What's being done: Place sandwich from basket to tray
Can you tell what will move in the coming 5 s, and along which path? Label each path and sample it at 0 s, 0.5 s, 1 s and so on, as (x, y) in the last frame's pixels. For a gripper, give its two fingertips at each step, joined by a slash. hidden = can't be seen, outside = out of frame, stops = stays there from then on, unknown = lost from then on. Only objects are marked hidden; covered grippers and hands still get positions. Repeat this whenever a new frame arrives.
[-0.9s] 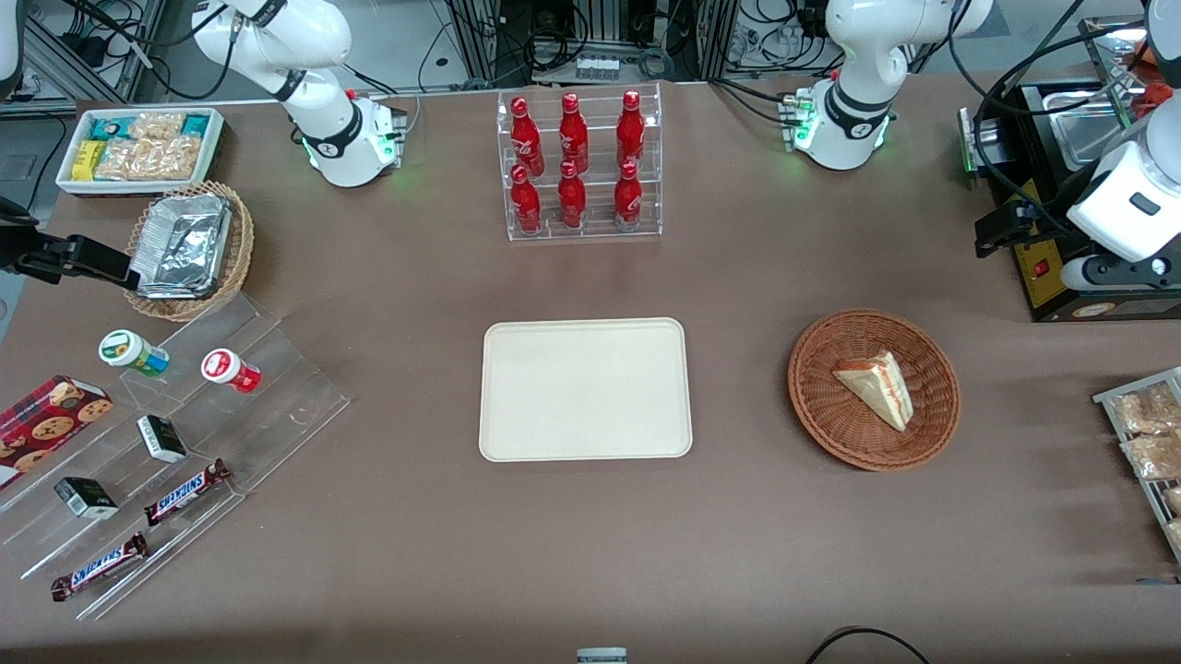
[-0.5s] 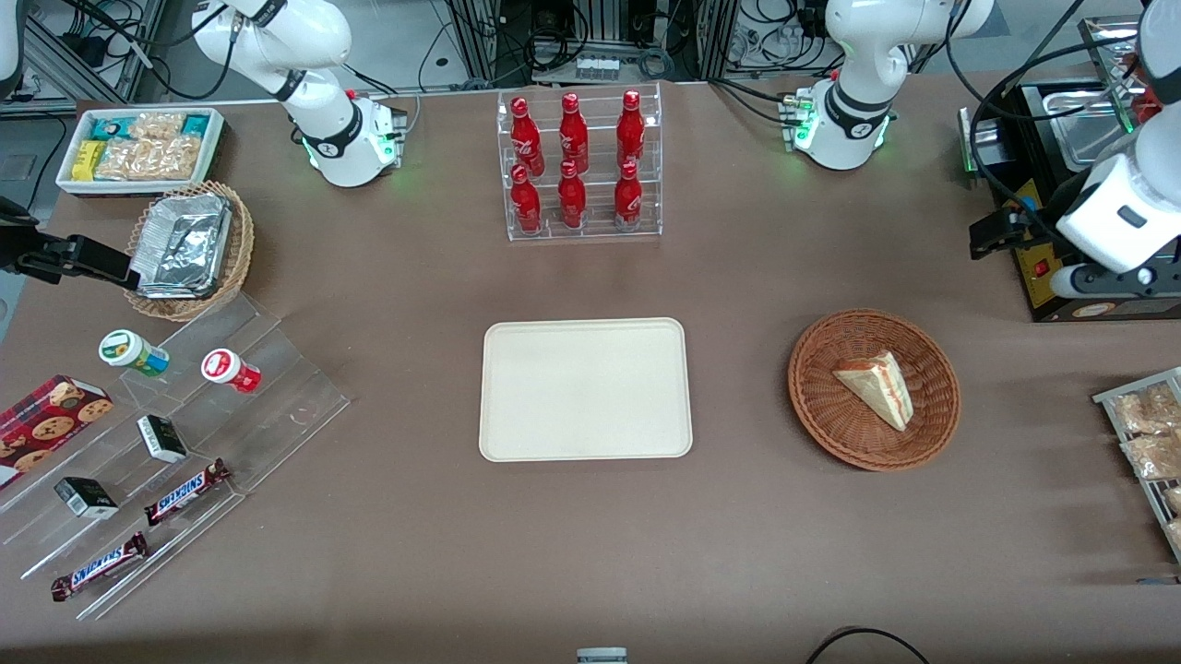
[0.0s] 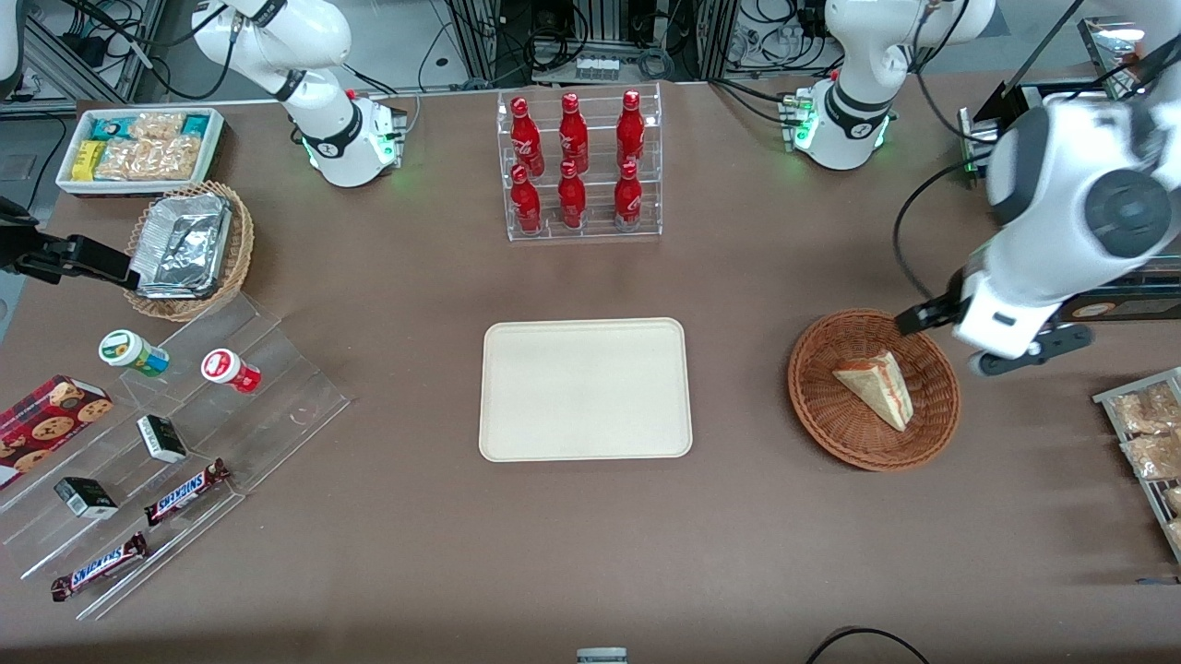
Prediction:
triangular sandwich: (878, 387) (878, 387) (878, 387) (878, 387) (878, 387) (874, 370) (756, 354) (647, 361) (594, 387) (585, 405) (582, 401)
gripper: (910, 327)/(970, 307) (886, 360)/(925, 327) (884, 380)/(914, 343) (866, 385)/(895, 349) (869, 377)/(883, 361) (875, 345)/(881, 339) (764, 304)/(773, 301) (635, 314)/(644, 313) (587, 349)/(595, 348) (582, 374)/(590, 372) (578, 378)/(586, 377)

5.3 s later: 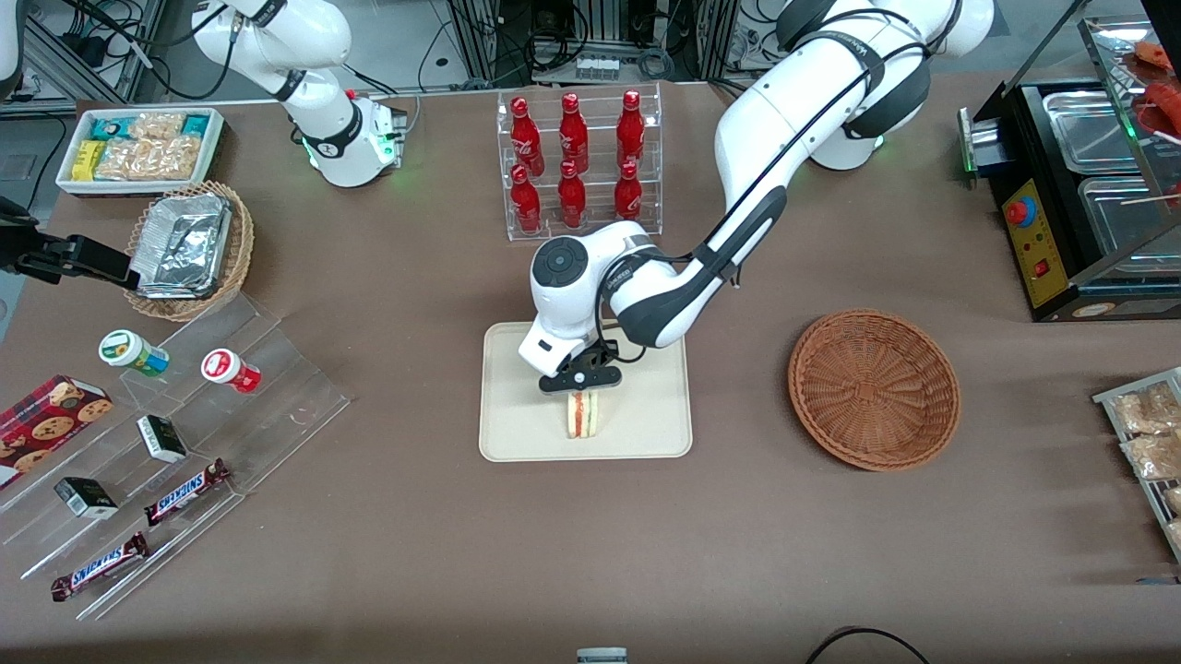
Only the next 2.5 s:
gripper: (578, 376)/(586, 374) (569, 378)/(603, 372) (601, 355)/(658, 333) (746, 301)/(814, 278) (869, 267)/(944, 257) (994, 228)/(1073, 224)

